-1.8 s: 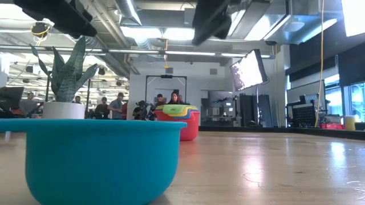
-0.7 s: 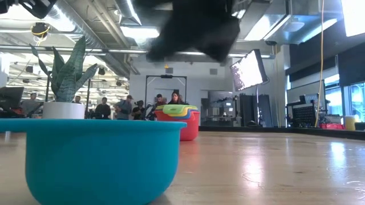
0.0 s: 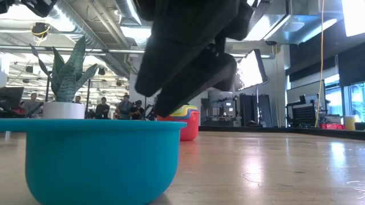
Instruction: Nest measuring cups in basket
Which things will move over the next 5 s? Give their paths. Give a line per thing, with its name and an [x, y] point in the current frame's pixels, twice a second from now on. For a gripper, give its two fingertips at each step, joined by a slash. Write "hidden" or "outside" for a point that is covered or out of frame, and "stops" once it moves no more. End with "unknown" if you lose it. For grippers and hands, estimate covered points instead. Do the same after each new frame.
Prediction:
teal measuring cup: [96, 159] [122, 120] [149, 80] [165, 64] [173, 66] [181, 70] [182, 85] [178, 94] [175, 100] [176, 108] [174, 109]
robot's right gripper: [146, 91]/[162, 114] [124, 134]/[146, 149] [159, 175]/[160, 176] [173, 48]/[173, 49] [172, 63]/[171, 63] [172, 70]/[171, 70] [172, 94]/[171, 94] [167, 92]/[167, 92] [167, 106]/[166, 106] [170, 106]/[166, 107] [173, 76]/[169, 78]

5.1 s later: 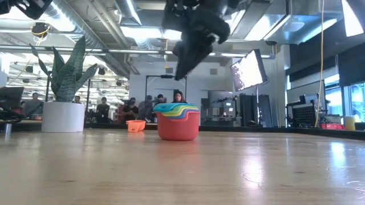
orange measuring cup: [136, 126] [136, 126] [136, 126] [136, 126] [136, 126] [136, 126] [136, 126] [136, 126] [136, 126] [132, 126] [154, 101]
robot's left gripper: outside [57, 14]/outside [83, 31]/[76, 22] [122, 45]/[120, 41] [142, 61]/[144, 59] [137, 91]/[140, 91] [135, 103]/[137, 103] [133, 118]/[136, 118] [132, 122]/[135, 123] [134, 126]/[134, 126] [153, 111]/[153, 111]
robot's right gripper: [180, 77]/[176, 80] [138, 48]/[138, 50] [154, 69]/[156, 70] [176, 79]/[176, 81] [202, 62]/[200, 66] [241, 81]/[236, 85] [250, 95]/[245, 97] [255, 100]/[250, 103] [255, 100]/[250, 103] [255, 100]/[250, 103] [244, 98]/[240, 98]

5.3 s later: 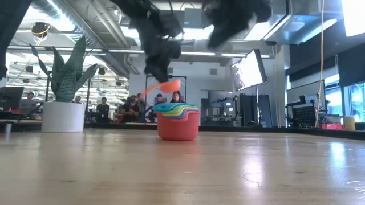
orange measuring cup: [167, 87] [186, 51] [188, 42] [186, 40] [183, 35] [182, 34] [181, 38] [181, 45] [183, 47] [177, 66] [170, 78]
robot's left gripper: [167, 88]/[167, 88] [191, 54]/[191, 53] [195, 48]/[195, 47] [196, 46]/[196, 45] [200, 25]/[200, 25] [199, 21]/[199, 21] [197, 31]/[197, 28] [195, 26]/[195, 21] [182, 28]/[182, 24] outside outside
robot's right gripper: [212, 49]/[207, 48] [208, 38]/[200, 32] [207, 39]/[199, 34] [203, 39]/[202, 39] [200, 39]/[199, 38] [196, 35]/[196, 35] [195, 39]/[195, 39] [197, 43]/[197, 43] [201, 43]/[201, 43] [196, 64]/[196, 64] [188, 70]/[188, 70]

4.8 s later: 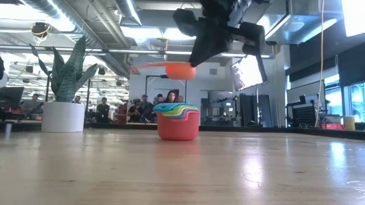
orange measuring cup: [172, 70] [168, 90] [169, 102] [171, 105] stops
robot's left gripper: outside outside outside outside outside [146, 70]/[145, 68] [132, 101]/[131, 100] [134, 117]/[134, 116] [148, 109]/[148, 109] [151, 110]/[151, 110] [134, 85]/[134, 85]
robot's right gripper: [191, 65]/[191, 65] [187, 84]/[187, 84] [188, 95]/[188, 95] [196, 100]/[191, 99] [195, 79]/[186, 76] [224, 64]/[219, 67] [231, 107]/[225, 109] [209, 131]/[203, 130] [190, 131]/[186, 130] [178, 125]/[176, 124] [198, 93]/[193, 95]

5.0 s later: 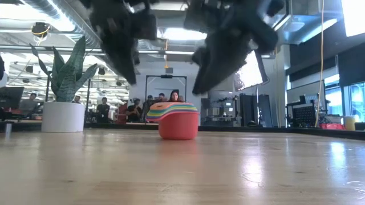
purple measuring cup: hidden hidden hidden hidden hidden hidden hidden hidden [92, 46] [117, 41] [137, 39]
robot's left gripper: [134, 85]/[134, 85] [43, 45]/[41, 42] outside outside outside outside outside [9, 85]/[8, 85] [100, 52]/[100, 52] [125, 54]/[125, 54] [141, 41]/[140, 41]
robot's right gripper: [198, 93]/[193, 95] [178, 39]/[173, 47] [213, 72]/[206, 76] [227, 64]/[219, 72] [253, 51]/[242, 61] [247, 52]/[238, 62] [246, 55]/[238, 64] [220, 58]/[218, 66] [151, 2]/[154, 22] [145, 7]/[149, 25] [143, 27]/[146, 39]

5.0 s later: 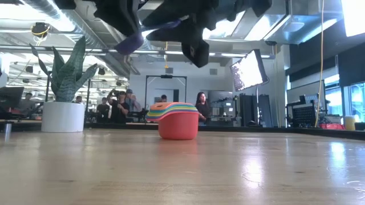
purple measuring cup: [137, 39] [144, 38] [144, 38] [165, 49] [184, 66] [183, 84] [181, 94] [183, 96] [184, 99] stops
robot's left gripper: [141, 41]/[140, 41] [143, 33]/[139, 34] [130, 30]/[123, 31] outside outside outside outside outside outside outside outside
robot's right gripper: [143, 27]/[146, 39] [149, 41]/[149, 41] [148, 42]/[148, 42] [146, 44]/[146, 44] [183, 62]/[183, 62] [181, 78]/[181, 78] [179, 92]/[179, 92] [178, 87]/[180, 95] [177, 83]/[183, 102] [166, 78]/[174, 98] [165, 76]/[172, 96]

